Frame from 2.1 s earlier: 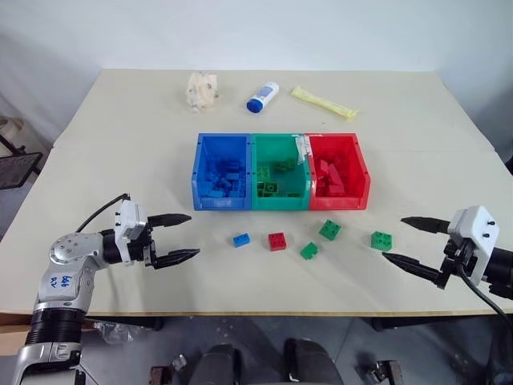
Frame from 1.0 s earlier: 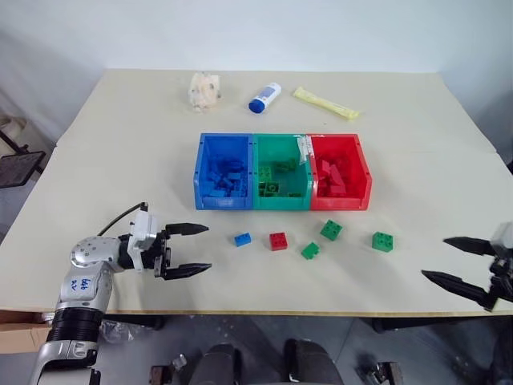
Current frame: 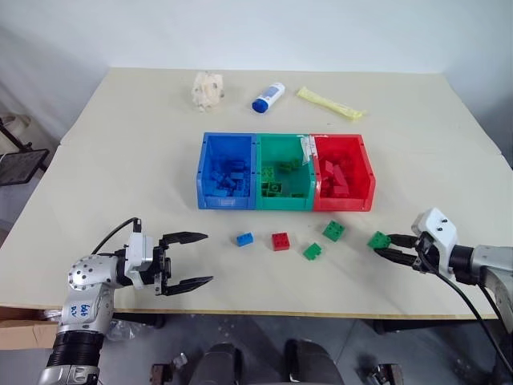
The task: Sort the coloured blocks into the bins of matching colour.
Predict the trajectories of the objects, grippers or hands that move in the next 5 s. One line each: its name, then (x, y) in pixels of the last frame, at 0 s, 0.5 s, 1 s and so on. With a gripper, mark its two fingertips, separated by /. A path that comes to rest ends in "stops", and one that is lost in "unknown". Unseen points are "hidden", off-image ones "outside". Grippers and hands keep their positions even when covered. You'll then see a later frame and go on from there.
green square block: (379, 241) (344, 197) (294, 161) (279, 169) stops
green square block: (331, 230) (331, 230) (331, 230) (331, 230) (331, 230) (331, 230) (330, 225) (320, 210) (287, 175) stops
left gripper: (208, 236)/(213, 278) (210, 231)/(215, 273) (212, 229)/(217, 271) (211, 228)/(216, 270) (206, 224)/(211, 264) (206, 227)/(211, 267) (209, 226)/(213, 267) (212, 225)/(216, 266) (217, 224)/(222, 265) stops
right gripper: (383, 237)/(374, 249) (349, 192)/(338, 206) (312, 158)/(299, 179) (339, 183)/(323, 215) (393, 222)/(378, 255) (360, 220)/(343, 247) (337, 215)/(321, 234) (324, 201)/(312, 215) (302, 158)/(288, 181) (317, 183)/(304, 216) (314, 202)/(302, 233)

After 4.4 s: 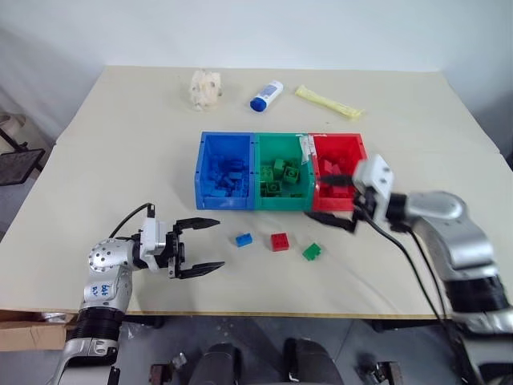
small green block: (310, 251) (310, 251) (310, 251) (310, 251) (310, 237) (289, 191) stops
left gripper: (220, 222)/(224, 263) (217, 224)/(221, 265) (214, 226)/(218, 267) (211, 228)/(214, 269) (213, 228)/(216, 269) (218, 226)/(222, 268) (219, 223)/(224, 264) (217, 222)/(221, 262) (218, 224)/(222, 264) stops
right gripper: (318, 179)/(304, 213) (314, 198)/(302, 229) (311, 218)/(301, 246) (306, 237)/(301, 257) (305, 223)/(299, 241) (299, 156)/(282, 185) (320, 185)/(308, 219) (375, 223)/(364, 259) (318, 219)/(307, 253) (275, 220)/(268, 244) (266, 231)/(263, 245)

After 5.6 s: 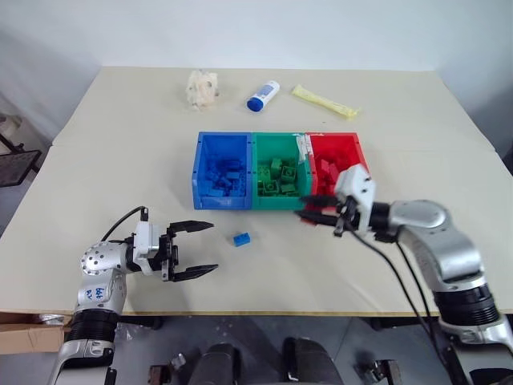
red square block: (311, 215) (335, 200) (328, 248) (329, 252) (328, 251) (331, 231) (339, 162) (324, 164) (324, 164) (324, 164) (332, 165)
left gripper: (214, 225)/(219, 265) (218, 221)/(222, 261) (217, 223)/(221, 262) (217, 225)/(221, 265) (219, 227)/(222, 268) (218, 231)/(222, 272) (219, 226)/(223, 267) (217, 225)/(222, 264) (219, 227)/(227, 264) (221, 229)/(232, 264) (243, 222)/(253, 251)
right gripper: (299, 199)/(294, 212) (342, 156)/(328, 176) (356, 178)/(338, 210) (372, 235)/(362, 270) (338, 232)/(329, 262) (332, 222)/(325, 235) (348, 153)/(336, 169) (350, 170)/(336, 203) (350, 185)/(339, 220) (350, 201)/(342, 236) (352, 210)/(342, 245)

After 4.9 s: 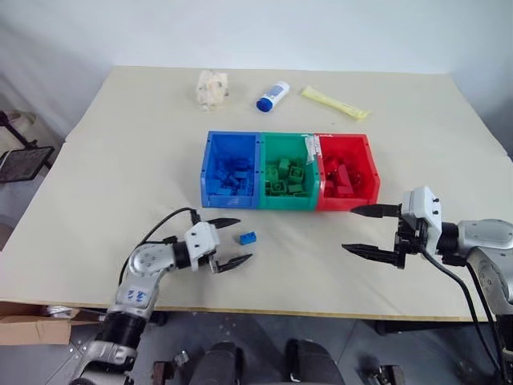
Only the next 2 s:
small blue block: (248, 238) (250, 233) (233, 151) (234, 160) (234, 165)
left gripper: (240, 221)/(252, 255) (255, 228)/(256, 236) (231, 144)/(240, 155) (211, 153)/(228, 175) (188, 172)/(208, 200)
right gripper: (350, 210)/(341, 245) (358, 209)/(346, 244) (359, 189)/(345, 224) (362, 190)/(348, 225) (368, 197)/(355, 231)

